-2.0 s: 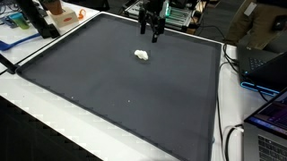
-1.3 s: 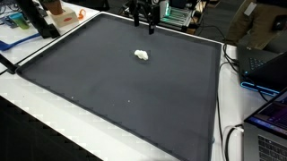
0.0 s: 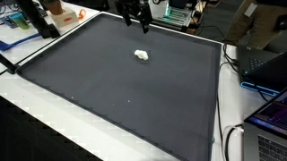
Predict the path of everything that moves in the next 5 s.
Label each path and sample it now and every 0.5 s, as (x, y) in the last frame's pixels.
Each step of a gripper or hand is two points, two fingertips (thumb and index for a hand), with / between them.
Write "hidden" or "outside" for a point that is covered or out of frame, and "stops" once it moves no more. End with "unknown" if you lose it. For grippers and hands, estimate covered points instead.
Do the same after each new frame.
teal scoop with black grip: (281, 23) (282, 22) (283, 22) (283, 22) (283, 22) (283, 22) (283, 22) (283, 22) (282, 22) (278, 24) (268, 26)
human hand: outside outside outside outside outside outside outside outside outside (280, 26)/(282, 32) (271, 27)/(272, 33)
gripper: (129, 25)/(145, 32) (125, 32)/(140, 39) (128, 35)/(142, 42) (127, 38)/(139, 46) (126, 38)/(138, 46) (122, 41)/(133, 51) (121, 44)/(131, 54) (121, 47)/(131, 58) (123, 53)/(132, 63) (119, 48)/(130, 57) (110, 44)/(122, 52)

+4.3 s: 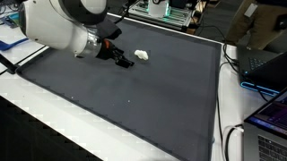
teal scoop with black grip: (282, 22) (273, 26) (263, 27) hidden hidden (250, 28) (215, 23) (180, 18) (172, 7) (172, 4) (173, 4)
human hand: outside (277, 27)/(279, 32) (265, 27)/(265, 33) outside outside (254, 25)/(255, 30) (215, 19)/(216, 24) (176, 13)/(177, 18) (166, 3)/(170, 7) (164, 1)/(171, 4) (222, 13)/(224, 17)
gripper: (123, 53)/(132, 63) (111, 43)/(123, 52) (114, 43)/(125, 49) (120, 32)/(131, 37) (120, 26)/(133, 34) (132, 7)/(148, 11) (133, 2)/(149, 5) (148, 2)/(166, 2) outside outside outside

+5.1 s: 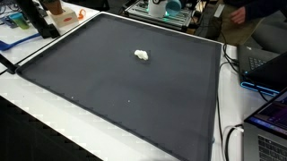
teal scoop with black grip: (173, 4) (166, 6) (160, 8) (153, 11) (148, 15) (143, 24) (142, 26) (144, 32) (145, 39) (146, 42) (146, 42)
human hand: (230, 15)/(231, 19) (244, 15)/(245, 19) (257, 16)/(259, 19) (269, 17)/(271, 20) (273, 21)/(276, 23) (273, 21)/(276, 25) stops
gripper: outside outside outside outside outside (138, 9)/(148, 8) (137, 12)/(147, 11) (141, 19)/(151, 17) (143, 28)/(152, 26) (144, 32)/(153, 30) (144, 36)/(153, 34)

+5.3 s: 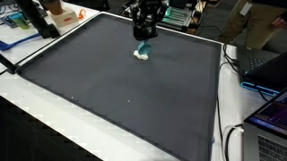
teal scoop with black grip: (145, 42) (144, 20) (154, 10) (163, 6) hidden (244, 10) (270, 26) (278, 32) (271, 32) (274, 34) (271, 31)
human hand: (272, 23)/(275, 26) (273, 28)/(276, 31) (263, 27)/(265, 30) (211, 6)/(211, 13) (204, 1)/(207, 4) (239, 4)/(241, 10) outside outside outside outside outside
gripper: (142, 34)/(151, 32) (139, 5)/(149, 5) outside outside outside outside outside outside outside (148, 16)/(167, 21) (144, 26)/(161, 34)

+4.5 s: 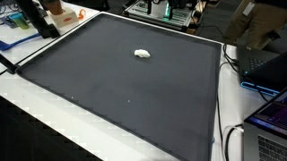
teal scoop with black grip: (274, 34) (271, 31) (268, 28) (268, 26) (270, 25) (270, 25) (270, 24) stops
gripper: (149, 15)/(168, 20) (144, 26)/(161, 33) (142, 29)/(159, 36) (139, 30)/(155, 36) (139, 30)/(155, 37) (136, 29)/(154, 35) (132, 26)/(151, 33) (136, 33)/(155, 37) (140, 42)/(157, 44) stops

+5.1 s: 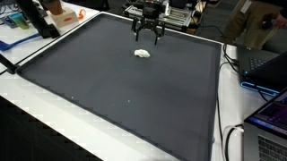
gripper: (138, 42)/(155, 45) (136, 39)/(154, 42) (137, 39)/(154, 43) (138, 39)/(155, 42) (138, 40)/(156, 43) (139, 42)/(156, 46) (140, 42)/(157, 47) (140, 40)/(157, 45) (140, 40)/(156, 45) (137, 36)/(153, 42) (128, 22)/(146, 30)

